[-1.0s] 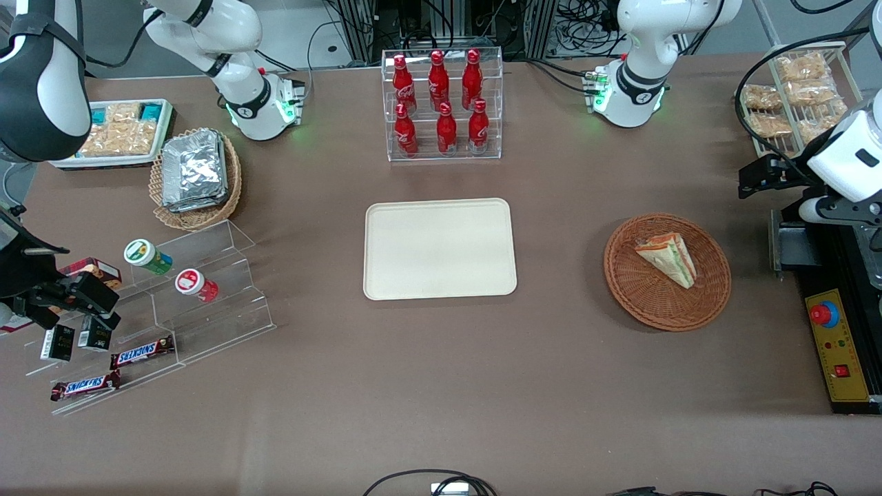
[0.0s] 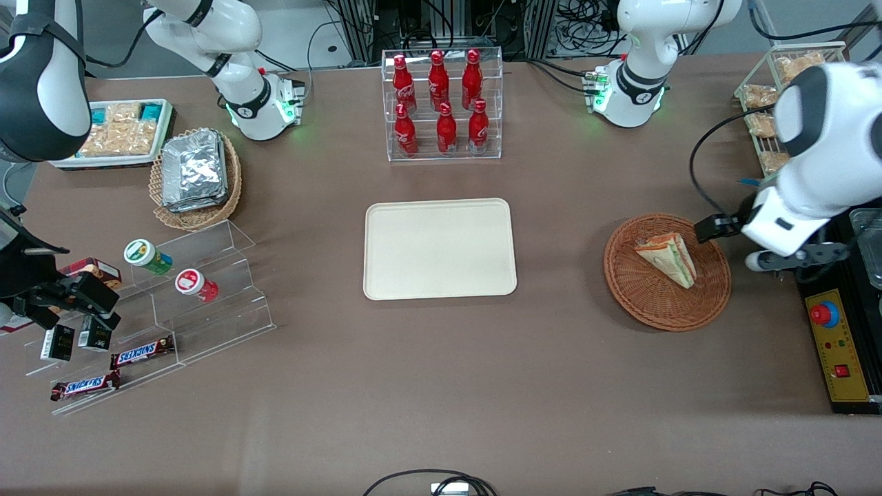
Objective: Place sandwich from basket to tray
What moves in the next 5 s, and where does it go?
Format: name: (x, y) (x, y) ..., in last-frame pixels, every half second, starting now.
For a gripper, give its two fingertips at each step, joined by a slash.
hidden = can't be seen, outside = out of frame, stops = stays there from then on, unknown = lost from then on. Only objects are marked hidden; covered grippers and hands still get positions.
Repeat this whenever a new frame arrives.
wrapped triangular sandwich: (668, 259) (668, 259) (668, 259) (668, 259) (669, 257) (670, 255) (671, 254) (605, 260) (549, 255) (492, 249) (475, 246)
gripper: (701, 239)/(749, 232) (676, 248)/(713, 233) (672, 256)/(703, 237) (660, 262)/(687, 242) (658, 259)/(678, 243) (667, 254)/(676, 247) (663, 241)/(671, 237) (595, 239)/(605, 238) (519, 227)/(528, 228) (478, 233)/(485, 233) (471, 234)/(478, 235)

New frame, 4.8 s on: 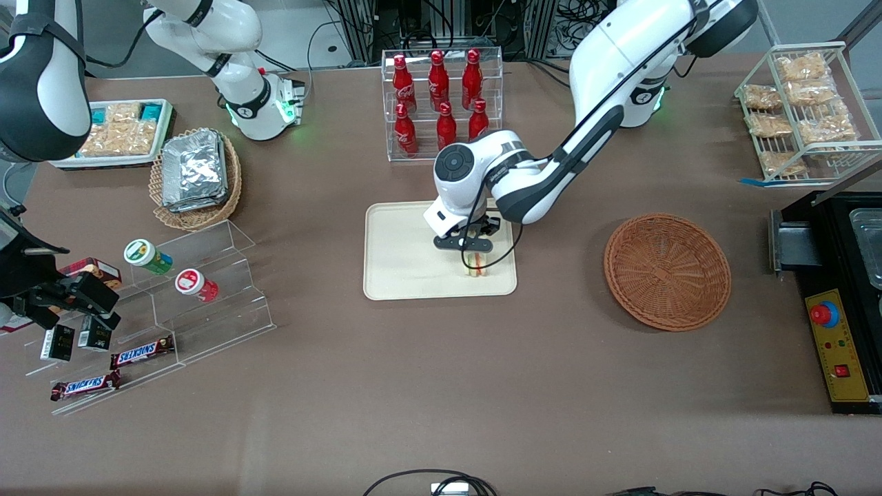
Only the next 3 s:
gripper: (471, 235)/(478, 235) (466, 235)/(482, 236) (460, 250)/(498, 248) (523, 276)/(565, 262) (593, 264)/(639, 246) (681, 226)/(735, 216) (734, 191)/(796, 191)

